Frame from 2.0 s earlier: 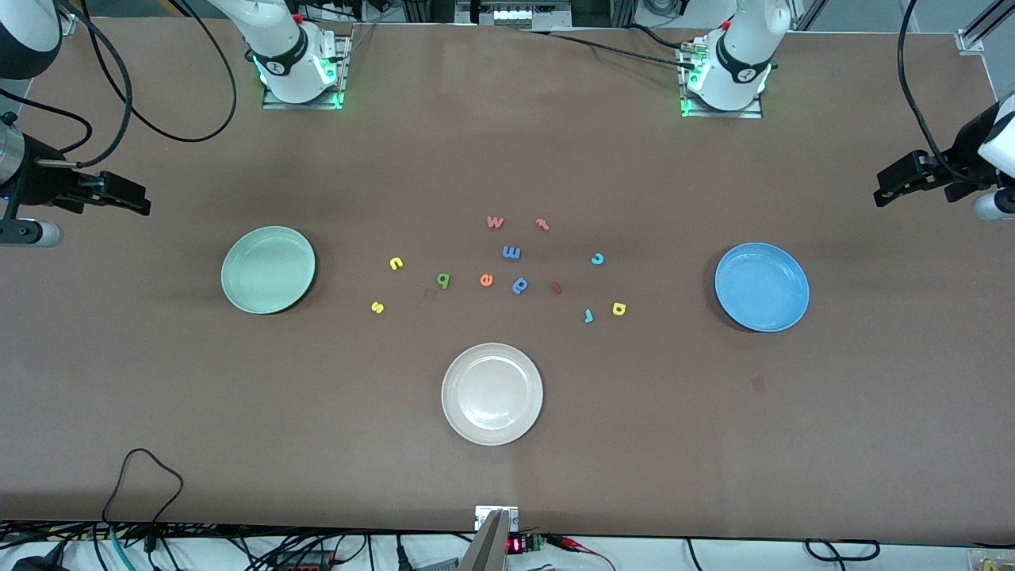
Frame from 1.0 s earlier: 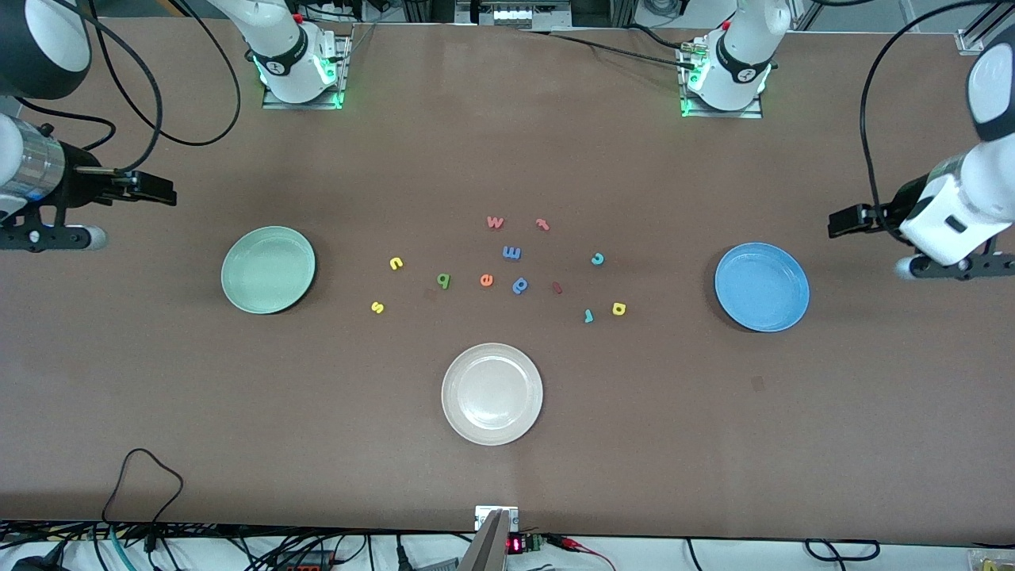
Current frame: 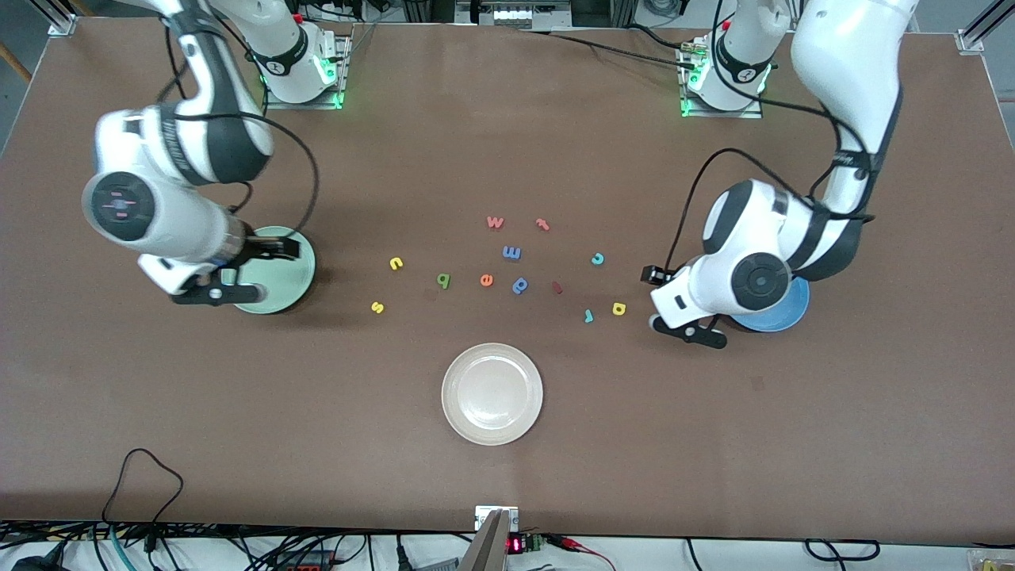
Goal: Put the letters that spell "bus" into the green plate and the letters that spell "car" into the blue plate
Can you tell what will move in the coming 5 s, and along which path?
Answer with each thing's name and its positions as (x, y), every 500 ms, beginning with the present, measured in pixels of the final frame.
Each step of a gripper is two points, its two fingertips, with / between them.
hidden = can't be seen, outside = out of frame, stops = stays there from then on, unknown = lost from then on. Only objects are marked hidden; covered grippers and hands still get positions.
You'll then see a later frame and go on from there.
yellow letter a: (619, 309) (619, 309) hidden hidden hidden hidden hidden hidden hidden (750, 287) hidden
robot's left gripper: (652, 279)/(691, 290) (627, 291)/(655, 297) (615, 300)/(641, 306) (607, 305)/(631, 311) (610, 306)/(630, 311) (611, 306)/(630, 311) (614, 307)/(625, 310) (672, 304)/(684, 305) (745, 284)/(758, 284) (747, 284)/(765, 284) (702, 284)/(734, 289)
robot's right gripper: (238, 256)/(288, 255) (305, 292)/(348, 293) (349, 297)/(374, 300) (354, 305)/(380, 307) (362, 308)/(388, 309) (364, 308)/(389, 309) (365, 308)/(390, 309) (372, 308)/(385, 309) (367, 310)/(379, 310) (290, 284)/(303, 284) (253, 273)/(283, 273)

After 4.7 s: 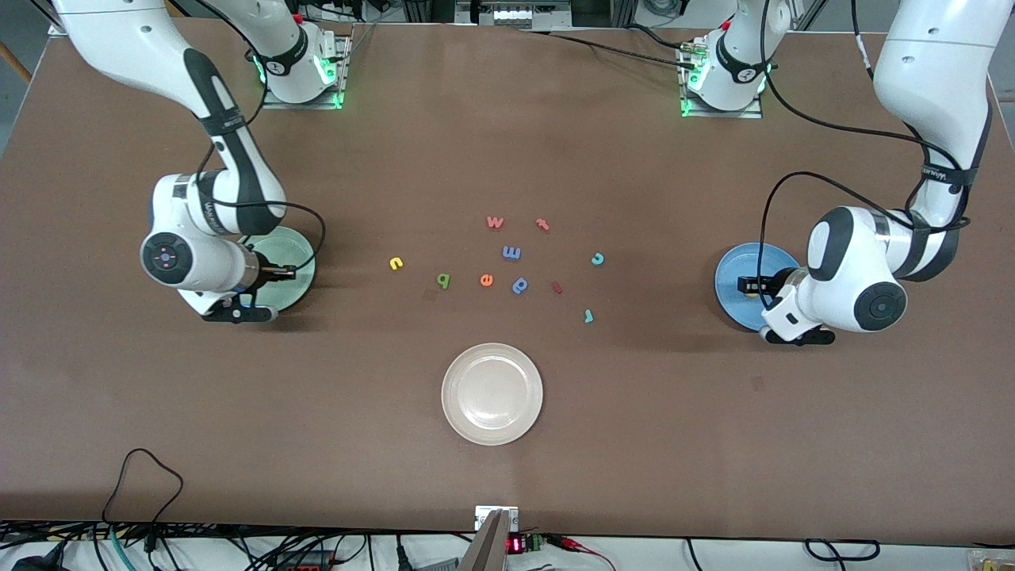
yellow letter u: (396, 263) (396, 263) hidden hidden hidden hidden hidden hidden (263, 273) (260, 276) (257, 279)
robot's left gripper: (743, 282)/(771, 282) (671, 281)/(700, 287) (612, 269)/(639, 273) (590, 261)/(615, 263) (583, 255)/(608, 257) (584, 253)/(608, 256) (587, 257)/(610, 259) (589, 260)/(611, 262) (594, 261)/(606, 262) (596, 262)/(608, 263) (658, 280)/(670, 279)
robot's right gripper: (272, 275)/(284, 275) (267, 274)/(306, 270) (343, 268)/(382, 254) (373, 269)/(403, 254) (389, 264)/(411, 252) (390, 264)/(410, 253) (395, 262)/(404, 257) (341, 277)/(351, 273) (262, 273)/(274, 270) (245, 271)/(275, 266) (295, 277)/(339, 277)

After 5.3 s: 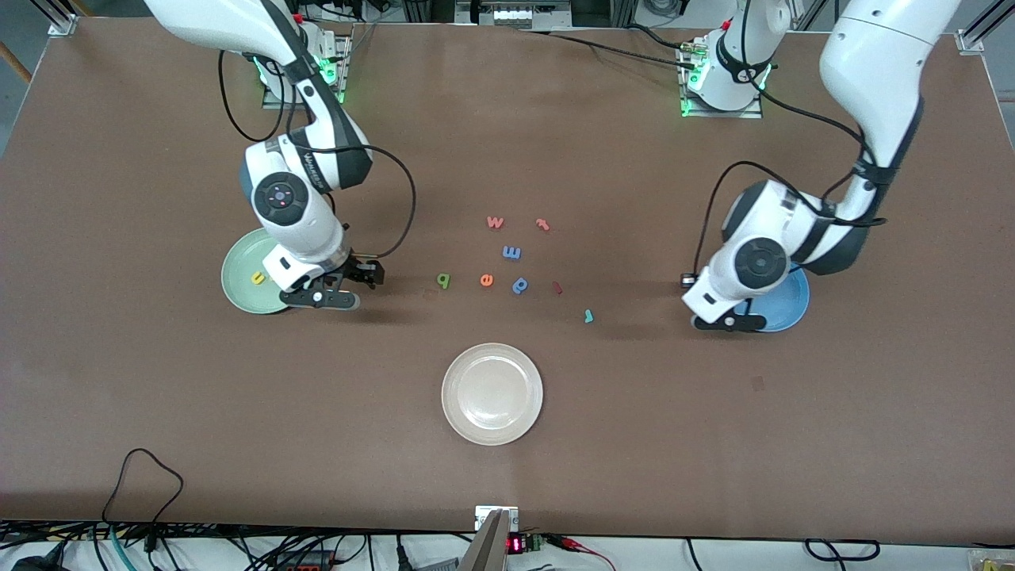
robot's left gripper: (700, 285)/(713, 284) (750, 286)/(763, 287) (750, 280)/(762, 280) (751, 283)/(777, 285) (684, 312)/(713, 315) (610, 310)/(631, 309) (591, 318)/(611, 316) (580, 323)/(600, 320) (581, 322)/(600, 320) (587, 322)/(595, 321) (612, 328)/(618, 327)
robot's right gripper: (330, 282)/(370, 285) (383, 287)/(414, 292) (406, 277)/(435, 283) (418, 284)/(446, 290) (424, 283)/(449, 288) (430, 279)/(455, 283) (432, 277)/(457, 281) (434, 278)/(456, 282) (439, 280)/(451, 282) (388, 287)/(400, 289) (300, 283)/(313, 284)

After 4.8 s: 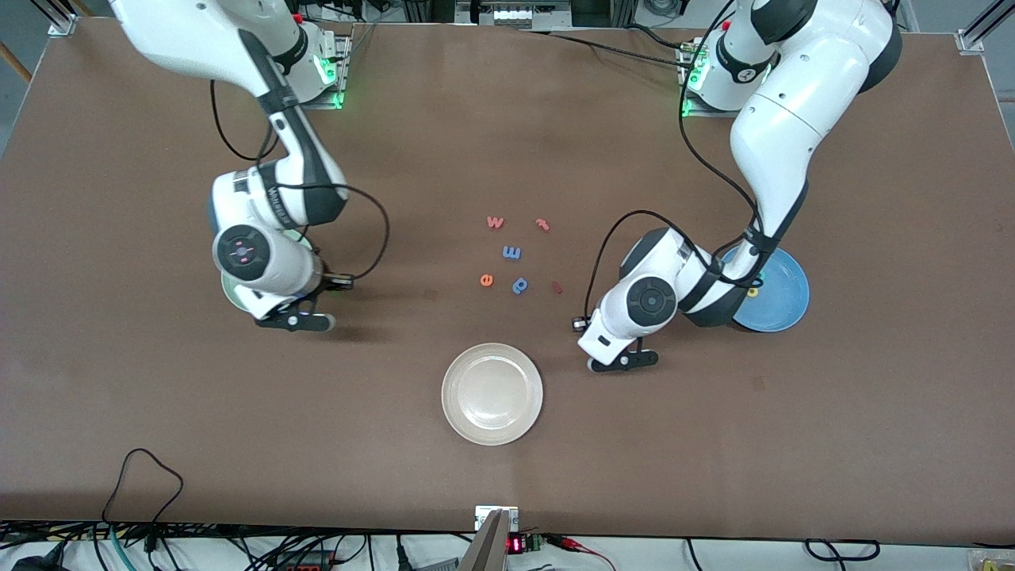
robot's left gripper: (592, 326)/(599, 325) (690, 329)/(697, 329) (767, 305)/(774, 306) (776, 292)/(783, 293) (770, 287)/(796, 290) (789, 305)/(838, 309) (823, 309)/(882, 310) (861, 312)/(919, 307) (888, 269)/(949, 265) (859, 220)/(919, 218) (853, 190)/(912, 188)
robot's right gripper: (322, 285)/(335, 286) (268, 280)/(280, 280) (238, 272)/(259, 271) (178, 261)/(227, 260) (78, 236)/(138, 237) (56, 218)/(117, 222) (60, 219)/(120, 223) (66, 213)/(126, 217) (85, 209)/(144, 211) stops

